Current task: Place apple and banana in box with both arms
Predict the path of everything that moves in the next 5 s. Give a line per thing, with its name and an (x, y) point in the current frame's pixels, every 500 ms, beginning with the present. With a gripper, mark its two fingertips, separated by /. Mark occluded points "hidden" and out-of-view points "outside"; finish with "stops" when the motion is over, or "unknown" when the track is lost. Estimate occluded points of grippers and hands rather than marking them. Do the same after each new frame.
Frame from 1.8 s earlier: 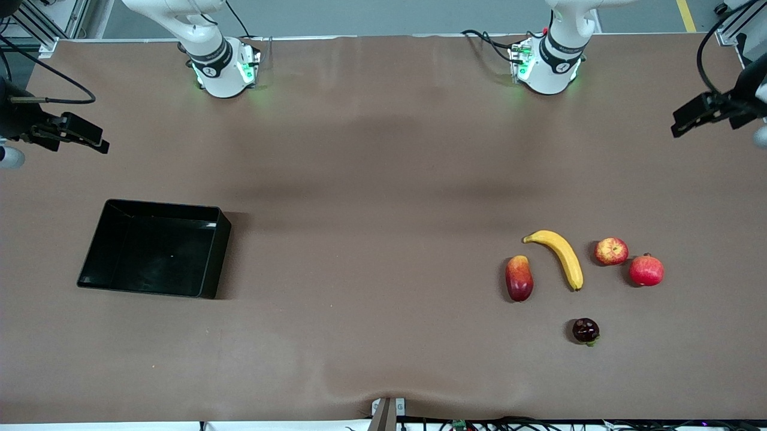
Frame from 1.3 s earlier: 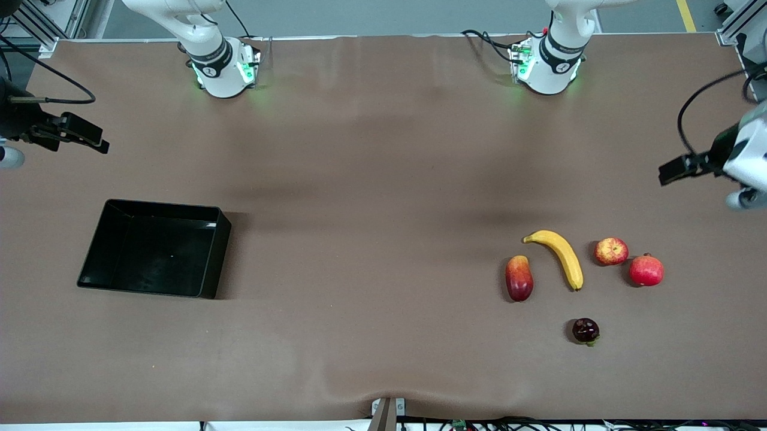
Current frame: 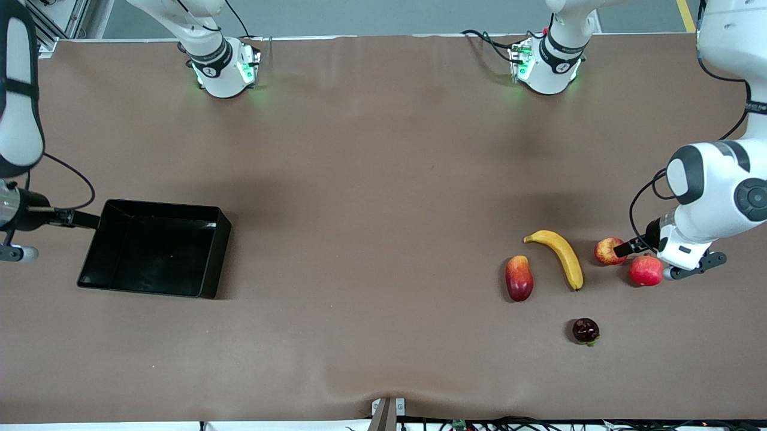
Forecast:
black box: (156, 248) (156, 248) (156, 248) (156, 248) (158, 248) (164, 247) (190, 246) (251, 244) (331, 238) (385, 230) (407, 226)
red-yellow apple: (611, 251) (611, 251) (611, 251) (612, 254) (610, 249) (601, 233) (595, 225) (588, 223) (573, 220) (544, 216) (510, 213)
robot's left gripper: (619, 253)/(649, 242) (606, 256)/(633, 242) (601, 256)/(627, 242) (603, 258)/(624, 248) (608, 254)/(631, 243) (589, 233)/(614, 220) (583, 230)/(607, 216) (579, 229)/(603, 214) (562, 227)/(586, 211) (534, 225)/(557, 207) (495, 215)/(519, 199)
robot's right gripper: (66, 223)/(102, 226) (85, 249)/(118, 251) (84, 250)/(116, 251) (83, 247)/(114, 249) (93, 248)/(116, 249) (106, 252)/(108, 252) (123, 255)/(124, 255) (189, 257)/(190, 257) (272, 245)/(273, 245) (329, 229)/(331, 229) (347, 221)/(355, 222)

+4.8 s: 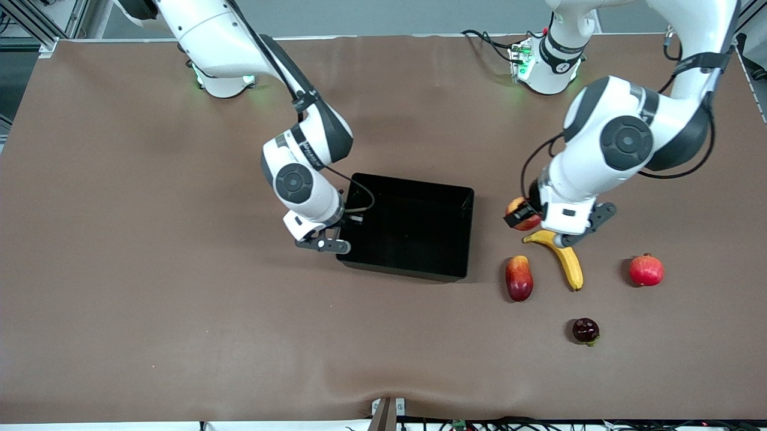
red-yellow apple: (524, 213) (489, 214) (455, 215) hidden hidden hidden hidden (439, 221) stops
robot's left gripper: (512, 220)/(535, 203) (476, 211)/(500, 195) (432, 212)/(456, 198) (433, 220)/(455, 206) (430, 226)/(451, 214) (426, 228)/(448, 216) (429, 241)/(458, 224) (503, 250)/(537, 232) (561, 263)/(592, 248) (558, 257)/(585, 243) (560, 250)/(572, 244)
robot's right gripper: (346, 224)/(347, 224) (340, 221)/(362, 223) (319, 227)/(352, 232) (252, 235)/(287, 238) (195, 224)/(231, 226) (188, 222)/(224, 223) (180, 221)/(218, 221) (100, 202)/(141, 201) (57, 164)/(102, 166) (47, 151)/(93, 156) (49, 146)/(96, 151)

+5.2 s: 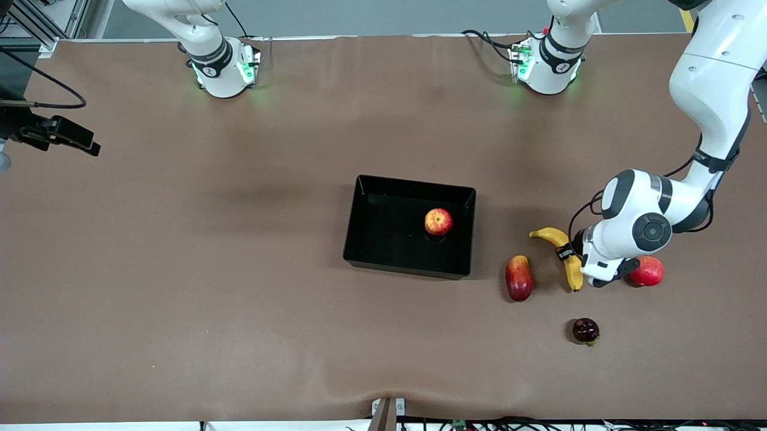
yellow banana: (563, 253) (525, 237) (472, 222) (419, 227) (402, 226) (390, 225) stops
robot's left gripper: (561, 251)/(572, 244) (553, 238)/(566, 232) (462, 217)/(476, 211) (415, 224)/(427, 217) (390, 221)/(402, 215) (381, 231)/(405, 219) (416, 256)/(448, 240) (527, 238)/(568, 220) (614, 201)/(663, 189) (658, 161)/(713, 154) (650, 130)/(702, 125)
robot's right gripper: (50, 146)/(97, 151) (52, 146)/(98, 151) (62, 147)/(109, 150) (60, 147)/(107, 151) (60, 147)/(107, 151) (60, 147)/(107, 151) (60, 147)/(107, 151) (62, 148)/(109, 151) (63, 148)/(110, 152) stops

